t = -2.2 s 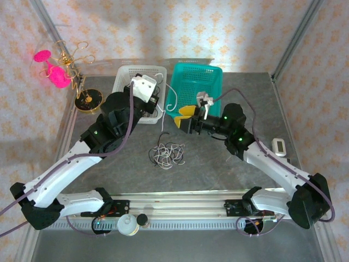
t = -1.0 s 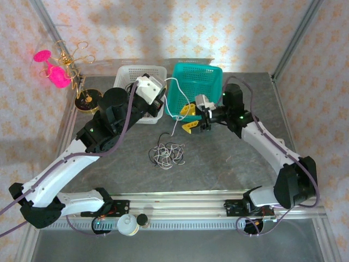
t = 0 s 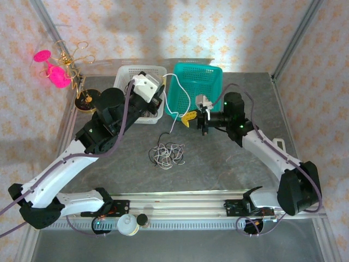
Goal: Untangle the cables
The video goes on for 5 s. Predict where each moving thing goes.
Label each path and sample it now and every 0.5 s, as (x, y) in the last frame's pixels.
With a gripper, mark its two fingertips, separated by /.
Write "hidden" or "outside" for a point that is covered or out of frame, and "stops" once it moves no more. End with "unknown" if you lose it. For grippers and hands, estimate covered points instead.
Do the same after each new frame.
white cable: (176, 101) (176, 95) (175, 91) (179, 96) (180, 99) (181, 97) (183, 95) (185, 92) (188, 88) (191, 80) (192, 85)
robot's left gripper: (162, 78)/(162, 78) (160, 73)/(160, 73) (159, 68)/(159, 68) (164, 73)/(164, 73) (166, 76)/(166, 76) (166, 76)/(166, 76) (160, 66)/(160, 66) (160, 65)/(160, 65) (165, 55)/(165, 55) (187, 51)/(187, 51) (193, 72)/(193, 73)
robot's right gripper: (182, 120)/(182, 120) (186, 116)/(187, 116) (195, 119)/(196, 119) (188, 123)/(193, 114) (183, 116)/(187, 105) (183, 112)/(183, 112) (200, 117)/(200, 117) (213, 124)/(213, 124) (218, 127)/(224, 128) (221, 125)/(230, 126) (221, 126)/(230, 129)

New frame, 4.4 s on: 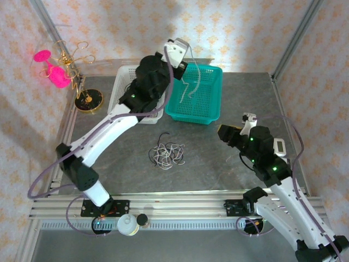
white cable: (191, 79) (192, 84) (192, 89) (193, 92) stops
short white cable: (173, 153) (173, 153) (173, 153) (173, 153) (173, 153) (173, 153) (173, 153) (173, 153) (175, 148) (178, 139) (181, 131)
robot's left gripper: (180, 46)/(180, 46) (196, 67)/(196, 67) (183, 82)/(193, 88) (169, 98)/(183, 103) (152, 137)/(162, 140) (154, 140)/(163, 143) (155, 141)/(164, 143) (155, 140)/(164, 143) (155, 141)/(165, 143) (162, 136)/(172, 142) (174, 126)/(183, 137)
robot's right gripper: (221, 125)/(229, 127) (222, 126)/(232, 128) (216, 126)/(226, 129) (212, 127)/(222, 129) (191, 137)/(199, 137) (190, 158)/(195, 158) (183, 163)/(189, 161) (182, 163)/(188, 160) (185, 156)/(185, 156) (188, 136)/(188, 136) (188, 118)/(188, 118)

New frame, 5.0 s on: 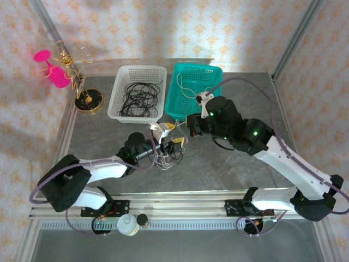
short white cable: (181, 132) (180, 119) (180, 107) (179, 110) (177, 113) (176, 113) (175, 114) (174, 112) (171, 108) (170, 110) (179, 100)
robot's left gripper: (174, 126)/(183, 138) (177, 122)/(185, 133) (169, 134)/(174, 144) (163, 126)/(169, 134) (165, 119)/(171, 122) (170, 118)/(175, 118) (175, 117)/(176, 117) (157, 117)/(157, 117) (138, 106)/(138, 106) (131, 103)/(131, 103) (127, 104)/(128, 103)
robot's right gripper: (188, 119)/(188, 118) (187, 104)/(187, 104) (186, 104)/(186, 104) (184, 106)/(184, 106) (182, 108)/(182, 108) (181, 109)/(181, 108) (181, 107)/(181, 107) (193, 97)/(193, 96) (209, 99)/(209, 99) (210, 106)/(211, 106) (209, 105)/(209, 105)

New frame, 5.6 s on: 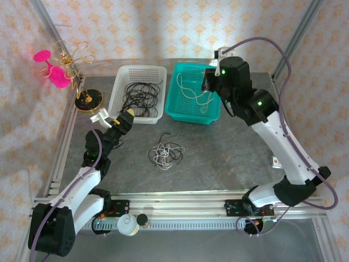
short white cable: (206, 100) (208, 77) (205, 84) (202, 90) (200, 96) stops
robot's left gripper: (126, 114)/(131, 110) (127, 124)/(135, 122) (128, 128)/(136, 125) (133, 134)/(140, 131) (139, 141)/(147, 139) stops
robot's right gripper: (208, 71)/(209, 71) (208, 62)/(208, 62) (201, 81)/(202, 81) (199, 84)/(208, 85) (200, 126)/(207, 127) (189, 148)/(194, 149) (181, 149)/(186, 150) (182, 149)/(186, 150) (184, 144)/(189, 145) (180, 147)/(184, 148) (183, 145)/(183, 145)

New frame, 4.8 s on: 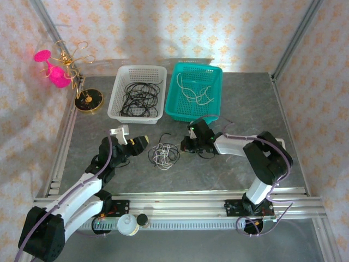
long white cable: (164, 156) (165, 151) (167, 145) (168, 140) (171, 135) (172, 130) (173, 127) (174, 123) (178, 116) (183, 110) (184, 110)
robot's left gripper: (140, 139)/(147, 137) (145, 135)/(152, 135) (162, 121)/(170, 130) (174, 124)/(178, 131) (176, 134)/(176, 134) (175, 131)/(176, 133) (175, 123)/(181, 131) (173, 127)/(180, 137) (174, 131)/(179, 138) (177, 129)/(177, 130) (175, 132)/(175, 132)
robot's right gripper: (181, 147)/(182, 147) (183, 129)/(184, 129) (183, 113)/(183, 112) (183, 100)/(183, 100) (188, 81)/(189, 81) (192, 70)/(192, 70) (190, 62)/(190, 62) (195, 53)/(195, 53) (204, 40)/(204, 40) (224, 21)/(224, 21) (229, 20)/(229, 20)

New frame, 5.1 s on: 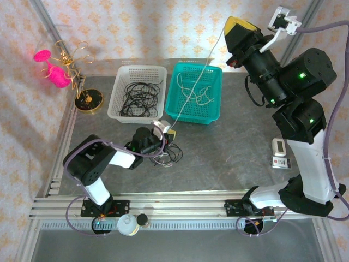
long white cable: (184, 110) (186, 111) (184, 108) (180, 116) (180, 122) (178, 120) (176, 118) (176, 118) (176, 119) (176, 120) (178, 124)
black cable: (166, 152) (167, 148) (161, 146) stops
robot's left gripper: (175, 132)/(175, 132) (168, 107)/(168, 107) (162, 97)/(162, 97) (161, 103)/(161, 103) (156, 102)/(156, 102) (141, 101)/(141, 101) (129, 103)/(129, 103) (128, 106)/(128, 106) (126, 107)/(126, 107) (127, 108)/(127, 108) (154, 112)/(154, 112)
robot's right gripper: (229, 20)/(229, 20) (229, 24)/(229, 24) (237, 48)/(237, 48) (225, 121)/(225, 121) (253, 124)/(253, 124) (258, 113)/(258, 113) (261, 110)/(261, 110) (265, 110)/(265, 110) (264, 109)/(265, 109) (267, 109)/(267, 109) (257, 112)/(259, 116)

